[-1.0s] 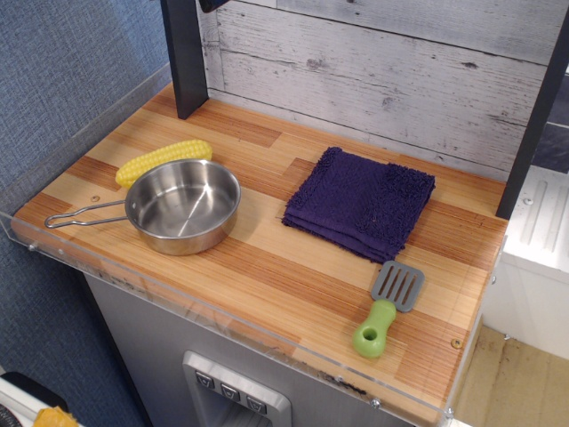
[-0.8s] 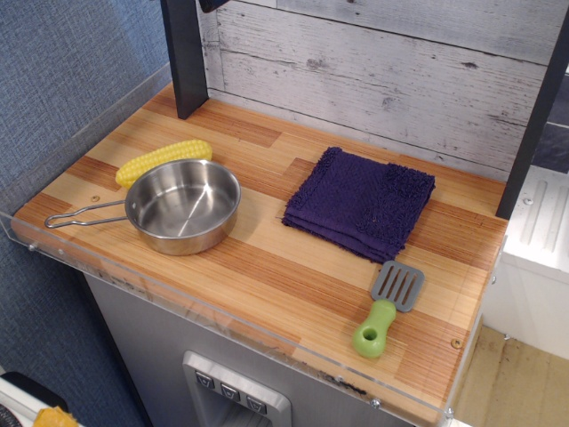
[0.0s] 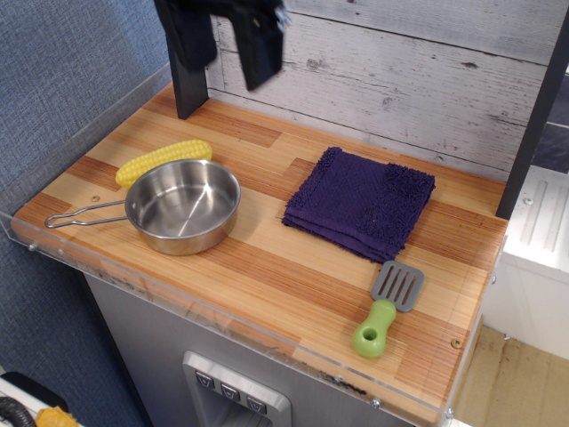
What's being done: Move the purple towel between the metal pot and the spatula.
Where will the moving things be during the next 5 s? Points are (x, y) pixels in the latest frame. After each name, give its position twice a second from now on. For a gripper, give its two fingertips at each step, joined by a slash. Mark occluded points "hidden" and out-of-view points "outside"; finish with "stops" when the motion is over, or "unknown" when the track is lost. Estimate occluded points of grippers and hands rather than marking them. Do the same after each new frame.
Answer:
purple towel: (359, 203) (359, 203) (359, 203) (359, 203) (358, 204) (343, 211) (317, 237) (317, 237) (317, 237) (314, 236) (286, 252)
black robot gripper: (196, 68)/(254, 88) (239, 120)/(304, 138) (285, 164)/(345, 179) (312, 193)/(367, 214) (320, 213)/(378, 236) (305, 221)/(361, 245) (263, 220)/(325, 245) (264, 234)/(325, 260) (266, 248)/(325, 276) (267, 255)/(323, 284) (238, 279)/(291, 317)

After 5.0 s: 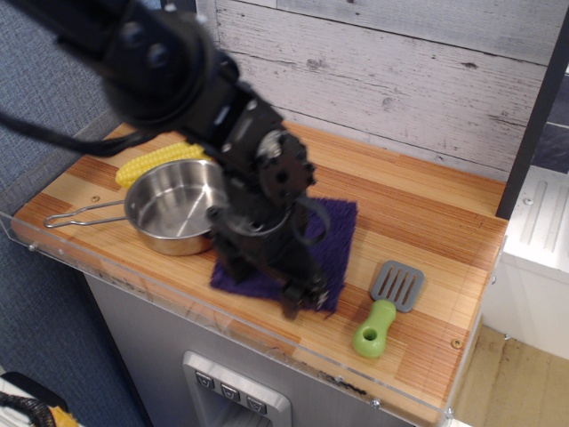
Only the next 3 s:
purple towel: (286, 252) (268, 266) stops
metal pot: (178, 207) (161, 210) stops
black robot gripper: (238, 279)/(291, 317) (207, 277)/(266, 314) (196, 203)/(260, 233) (160, 45)/(232, 55) outside outside outside

